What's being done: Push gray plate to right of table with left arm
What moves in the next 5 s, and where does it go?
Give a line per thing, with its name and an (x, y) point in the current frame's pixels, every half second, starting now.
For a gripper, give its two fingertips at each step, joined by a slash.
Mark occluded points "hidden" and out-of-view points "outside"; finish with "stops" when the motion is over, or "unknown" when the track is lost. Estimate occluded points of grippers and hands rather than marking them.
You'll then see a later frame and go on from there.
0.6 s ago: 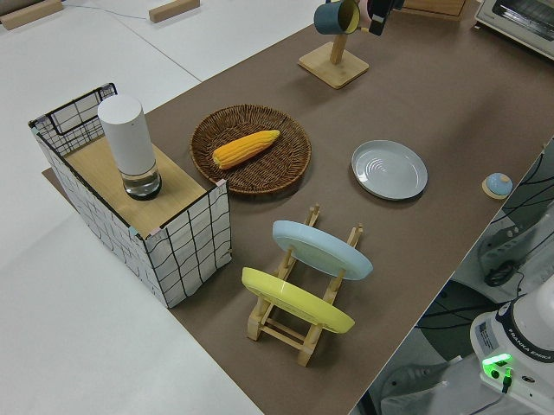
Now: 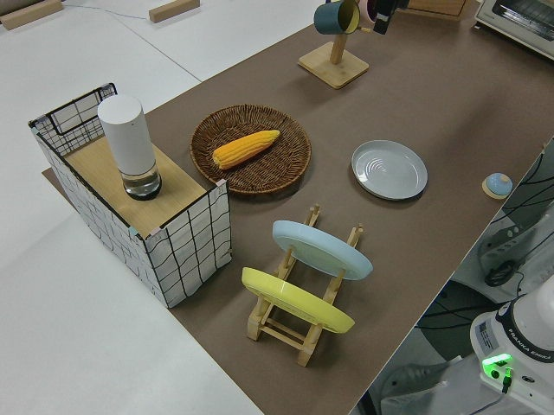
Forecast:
gray plate: (390, 169) (390, 169) (390, 169) (390, 169) (390, 169) (390, 169) (390, 169) (388, 169) (385, 167) (382, 165) (389, 158)
black robot gripper: (379, 33)/(403, 7) (383, 42)/(405, 16) (386, 51)/(408, 24) (389, 60)/(411, 34) (390, 70)/(413, 45) (359, 126)/(383, 101) (344, 164)/(368, 140) (342, 182)/(362, 163) (348, 183)/(361, 170) (355, 183)/(360, 178) (367, 176)/(370, 173)

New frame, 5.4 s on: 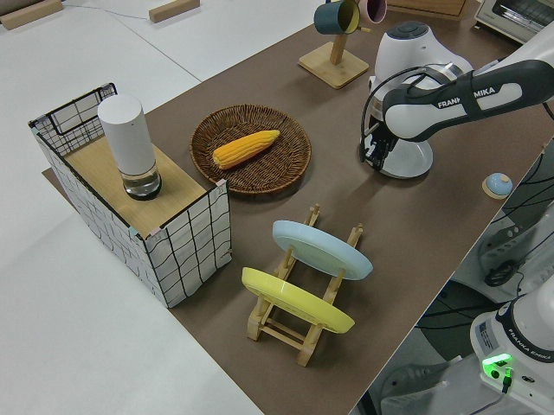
gray plate: (397, 151) (419, 137) (440, 122) (455, 108) (460, 103) stops
black robot gripper: (377, 169)/(379, 166) (401, 156)/(403, 152) (425, 142)/(428, 138) (441, 128)/(444, 124) (445, 123)/(452, 115) (443, 123)/(456, 109) (436, 118)/(454, 100) (416, 101)/(438, 84) (395, 85)/(422, 68) (386, 63)/(416, 47) (392, 40)/(423, 24)

